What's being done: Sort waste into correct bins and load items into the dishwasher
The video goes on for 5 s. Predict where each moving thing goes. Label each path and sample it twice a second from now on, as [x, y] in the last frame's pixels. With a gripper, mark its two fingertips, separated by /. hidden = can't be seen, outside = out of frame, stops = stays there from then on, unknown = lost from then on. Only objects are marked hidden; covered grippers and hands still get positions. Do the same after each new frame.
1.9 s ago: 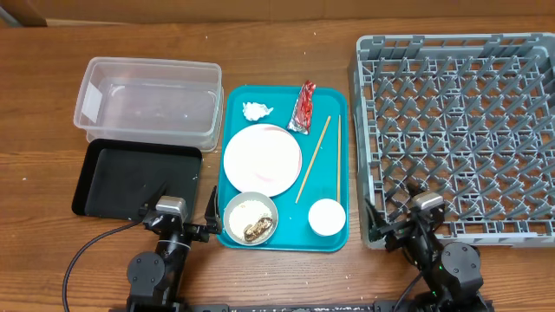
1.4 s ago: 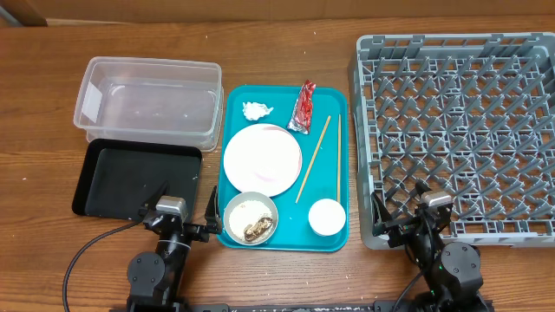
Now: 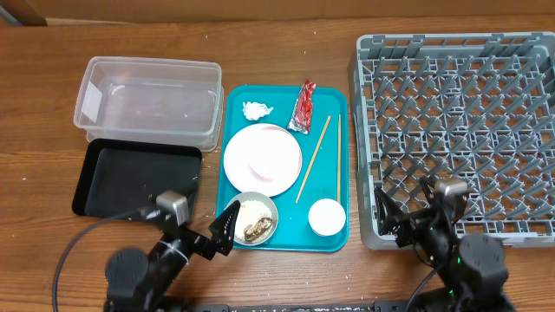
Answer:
white cup: [327, 217] [327, 217] [327, 217] [325, 215] [319, 208] [308, 184] [296, 160] [287, 141] [289, 146] [315, 156] [379, 174]
robot's left gripper: [198, 185]/[237, 202] [226, 159]/[258, 172] [285, 203]/[319, 223] [302, 204]/[322, 214] [300, 197]/[300, 197] [260, 143]/[260, 143] [261, 141]/[261, 141] [266, 144]/[266, 144] [273, 149]/[273, 149] [273, 149]/[273, 149] [266, 163]/[276, 154]
robot's right gripper: [376, 189]/[419, 177] [351, 168]/[391, 161] [351, 155]/[391, 158] [355, 157]/[395, 164] [356, 160]/[396, 168] [332, 162]/[361, 152] [297, 188]/[308, 152] [295, 168]/[311, 144] [296, 168]/[312, 141] [297, 170]/[303, 147] [362, 163]/[384, 161]

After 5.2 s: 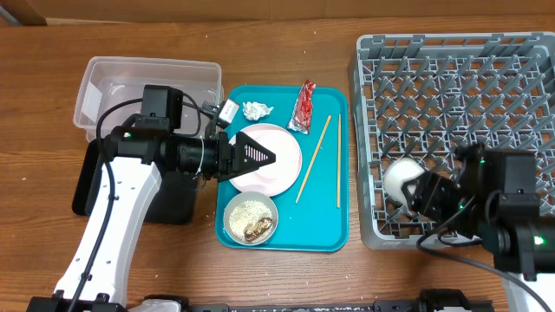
white cup: [405, 181] [411, 211] stops
grey bowl: [251, 218] [251, 218] [251, 218] [251, 218] [247, 217] [237, 212] [216, 205] [165, 187] [170, 169] [161, 167] [193, 167]
brown food scrap: [258, 229] [258, 229] [258, 229] [258, 229] [258, 229] hidden hidden [162, 201] [157, 199] [157, 199] hidden
white rice: [249, 218] [249, 218] [249, 218] [249, 218] hidden hidden hidden [161, 197] [165, 191] [164, 185] [164, 185]
robot's left gripper: [259, 165]/[274, 157] [244, 174]/[264, 167] [199, 186]/[231, 183] [237, 219]/[265, 221] [267, 217]/[281, 220] [274, 216]/[274, 216] [237, 205]/[237, 205] [171, 173]/[171, 173] [166, 164]/[166, 164] [146, 165]/[146, 165] [163, 170]/[163, 170]
robot's right gripper: [403, 186]/[429, 197] [405, 204]/[436, 220] [379, 176]/[416, 189] [328, 166]/[359, 164] [329, 167]/[361, 167] [329, 168]/[361, 168] [334, 169]/[369, 170] [336, 167]/[374, 170] stops

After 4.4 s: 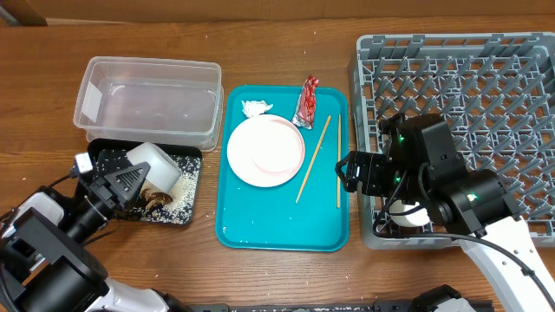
grey bowl: [154, 167] [187, 167] [215, 158] [226, 113] [236, 178] [240, 207] stops
red wrapper: [306, 102] [306, 102] [306, 102] [306, 102] [306, 102] [306, 102] hidden hidden hidden hidden [187, 109]
robot's left gripper: [147, 164]/[147, 164] [157, 169]/[157, 169] [229, 179]/[229, 179] [235, 89]/[235, 89] [259, 183]/[259, 183] [266, 212]/[268, 212] [259, 166]/[295, 171] [286, 97]/[311, 102] [309, 115]/[310, 115] [236, 97]/[236, 97] [195, 88]/[224, 84]
robot's right gripper: [337, 169]/[375, 172] [336, 169]/[376, 172] [335, 166]/[375, 170] [335, 165]/[375, 169] [335, 165]/[375, 170] [337, 168]/[378, 174] [350, 170]/[392, 184] [387, 154]/[427, 176] stops

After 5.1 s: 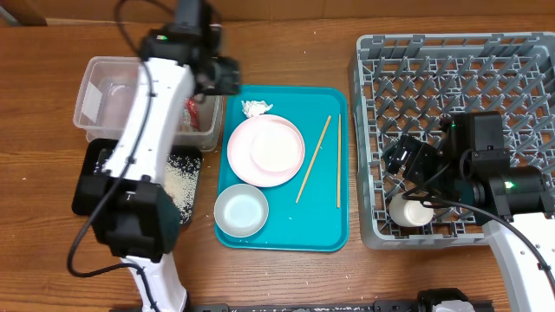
crumpled white tissue: [256, 108] [252, 102] [249, 95] [234, 93] [170, 114] hidden hidden [156, 124] stops
robot's left gripper: [213, 86]/[242, 86] [251, 104]/[277, 110] [258, 108]/[258, 108] [228, 72]/[229, 72] [179, 89]/[209, 86] [190, 125]/[250, 133] [194, 82]/[257, 93] [150, 106]/[211, 119] [143, 162]/[197, 169] [154, 175]/[203, 179] [163, 182]/[208, 185]

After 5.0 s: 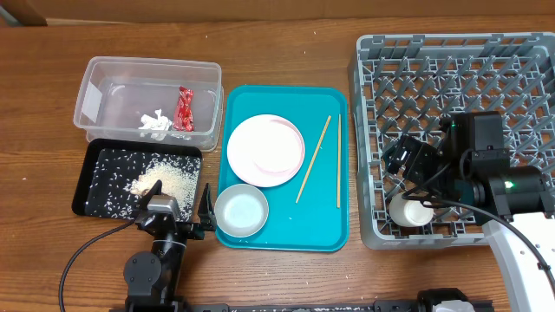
wooden chopstick: [339, 161] [339, 161] [339, 161] [339, 161] [339, 161] [339, 161] [334, 161] [333, 163] [347, 129] [370, 102] [380, 113]
robot's right gripper: [385, 156]/[425, 177] [385, 155]/[424, 175] [329, 165]/[369, 172] [303, 156]/[341, 160] [325, 155]/[347, 158] [327, 164]/[341, 164] [325, 167]/[341, 168] [338, 172]/[339, 172] [332, 149]/[333, 149] [392, 104]/[392, 104] [345, 131]/[365, 128]

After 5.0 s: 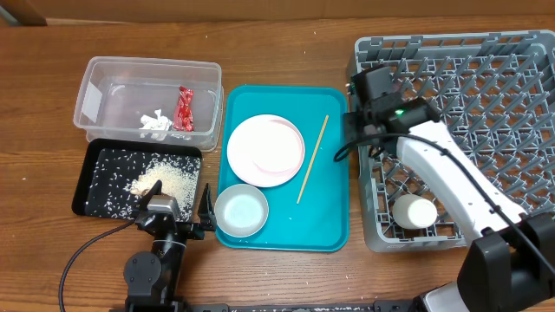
wooden chopstick: [313, 159] [313, 159] [317, 161] [335, 129] hidden hidden hidden hidden hidden hidden hidden
small pink dish: [276, 147] [276, 147] [276, 147] [276, 147] [276, 147] [276, 147] [276, 147] [277, 147] [337, 122] [412, 91] [457, 93]
robot's right gripper: [345, 131]/[365, 128] [307, 138]/[324, 143] [322, 152]/[323, 152] [329, 123]/[329, 124] [381, 94]/[381, 94] [328, 126]/[347, 123] [299, 141]/[317, 142] [303, 146]/[305, 147] [308, 144]/[308, 144] [426, 107]/[426, 107] [479, 105]/[479, 105]

